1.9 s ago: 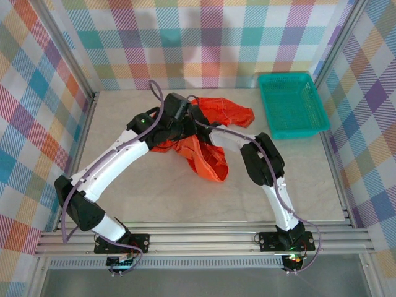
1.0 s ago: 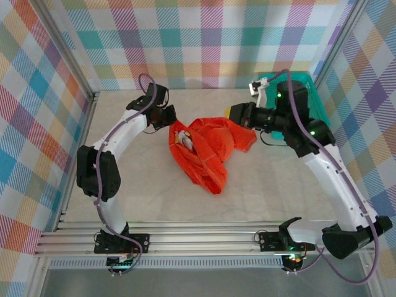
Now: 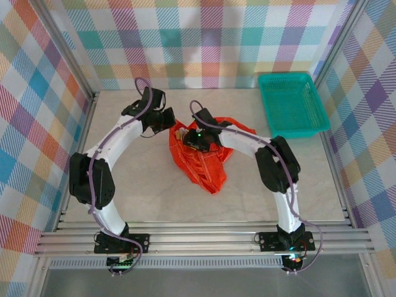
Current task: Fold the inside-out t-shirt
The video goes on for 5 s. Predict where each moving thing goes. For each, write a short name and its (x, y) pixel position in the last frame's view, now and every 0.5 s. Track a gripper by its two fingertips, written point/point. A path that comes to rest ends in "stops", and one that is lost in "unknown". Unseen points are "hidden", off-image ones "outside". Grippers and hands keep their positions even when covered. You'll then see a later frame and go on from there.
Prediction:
orange t-shirt: (207, 148) (205, 148) (200, 133) (203, 143) (208, 160) (213, 166) (213, 166) (204, 163) (200, 161) (198, 157) (197, 151)
robot's left gripper: (173, 123)/(173, 123) (173, 121)/(173, 121) (165, 119)/(165, 119) (171, 112)/(171, 112) (155, 136)/(167, 131) (194, 146)/(207, 147) (206, 145)/(215, 146) (195, 138)/(196, 138) (192, 138)/(193, 138) (192, 139)/(192, 139) (170, 94)/(171, 94)
robot's right gripper: (186, 143)/(191, 145) (189, 147)/(196, 149) (195, 128)/(195, 128) (215, 117)/(215, 117) (209, 133)/(209, 133) (210, 134)/(210, 135) (210, 134)/(210, 134) (217, 133)/(228, 139) (210, 153)/(220, 159) (209, 153)/(213, 156) (234, 132)/(234, 132)

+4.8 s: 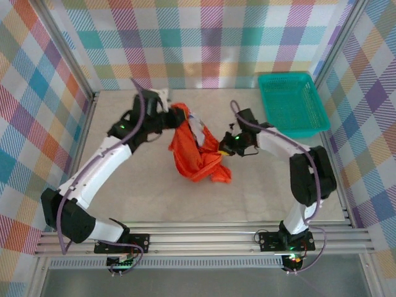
orange t-shirt: (196, 149) (199, 154) (203, 152) (205, 152) (205, 154) (205, 148) (209, 150) (213, 155) stops
robot's left gripper: (183, 114)/(183, 114) (178, 115)/(178, 115) (178, 120)/(179, 120) (192, 135)/(192, 134) (192, 132)/(193, 131) (186, 130)/(186, 129) (185, 123)/(189, 121) (201, 140)/(209, 140) (209, 140)/(218, 142) (218, 127)/(218, 127) (220, 114)/(221, 114)
robot's right gripper: (219, 151)/(220, 151) (231, 162)/(231, 162) (242, 139)/(242, 139) (230, 140)/(242, 144) (202, 152)/(213, 155) (209, 143)/(209, 143) (230, 122)/(230, 122) (232, 119)/(232, 119) (232, 119)/(232, 119) (241, 128)/(241, 128) (243, 130)/(251, 138)

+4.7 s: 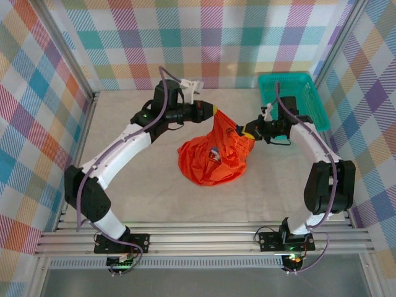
robot's left gripper: (216, 109)/(216, 109) (228, 123)/(228, 123) (231, 137)/(231, 137) (215, 139)/(221, 140) (214, 159)/(220, 161) (222, 162)/(225, 163) (217, 123)/(217, 123) (205, 112)/(213, 117) (214, 142)/(223, 150) (222, 141)/(233, 145) (223, 145)/(225, 146)
robot's right gripper: (243, 132)/(243, 132) (242, 129)/(250, 138) (223, 138)/(226, 143) (243, 163)/(243, 163) (252, 163)/(252, 163) (253, 163)/(253, 163) (250, 149)/(250, 149) (242, 102)/(242, 102) (242, 119)/(242, 119) (243, 121)/(243, 121) (245, 122)/(245, 122)

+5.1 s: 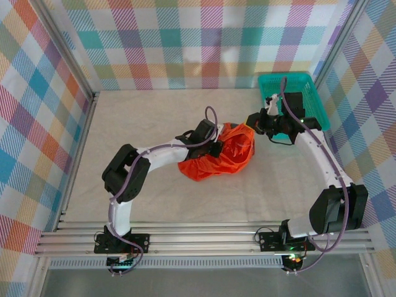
orange t-shirt: (220, 153) (213, 136) (207, 119) (203, 159) (203, 154) (205, 143) (202, 146) (196, 157) (195, 171) stops
robot's left gripper: (221, 147)/(221, 147) (203, 75)/(204, 76) (155, 78)/(156, 78) (172, 79)/(172, 79) (189, 90)/(197, 92) (171, 127)/(191, 124) (200, 146)/(211, 142) (142, 148)/(151, 140) (159, 140)/(170, 136) (173, 155)/(183, 151) (172, 157)/(182, 152)
robot's right gripper: (245, 123)/(246, 123) (246, 92)/(246, 92) (263, 73)/(263, 73) (244, 82)/(244, 82) (245, 116)/(245, 116) (250, 120)/(250, 120) (247, 120)/(247, 121) (248, 135)/(248, 135) (260, 157)/(268, 165) (222, 160)/(233, 163) (223, 163)/(224, 163)

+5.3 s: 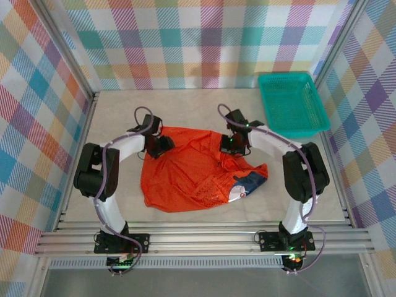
orange t-shirt: (195, 170) (197, 168) (197, 168) (193, 162) (188, 156) stops
robot's left gripper: (163, 153)/(171, 148) (151, 137)/(159, 133) (182, 145)/(191, 141) (180, 146)/(189, 141) (168, 138)/(174, 133) (169, 143)/(178, 138) (208, 156)/(221, 158) (216, 167)/(226, 171) (212, 156)/(212, 156) (197, 160)/(197, 160) (200, 160)/(200, 160)
robot's right gripper: (225, 151)/(225, 151) (239, 105)/(250, 108) (222, 167)/(232, 169) (215, 173)/(223, 173) (222, 167)/(222, 167) (225, 188)/(235, 190) (238, 168)/(245, 172) (239, 168)/(246, 173) (240, 171)/(240, 172) (241, 173)/(244, 175) (213, 161)/(215, 162)

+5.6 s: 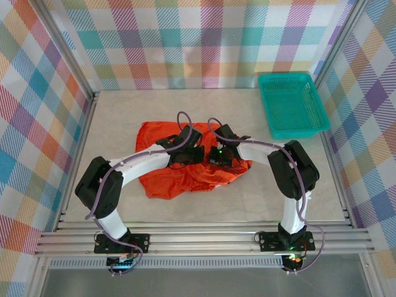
robot's left gripper: (200, 157)/(200, 157) (198, 149)/(198, 149) (201, 150)/(201, 150) (200, 152)/(200, 152) (198, 152)/(198, 152) (197, 154)/(198, 154) (197, 154)/(197, 154) (204, 151)/(217, 152) (210, 161)/(221, 169) (220, 158)/(220, 158) (225, 156)/(225, 156)
robot's right gripper: (210, 162)/(211, 162) (219, 145)/(220, 145) (219, 154)/(225, 157) (211, 165)/(216, 166) (211, 157)/(220, 158) (213, 163)/(214, 163) (224, 145)/(224, 145) (229, 158)/(229, 158) (230, 156)/(230, 156) (234, 158)/(234, 158) (236, 151)/(240, 153)

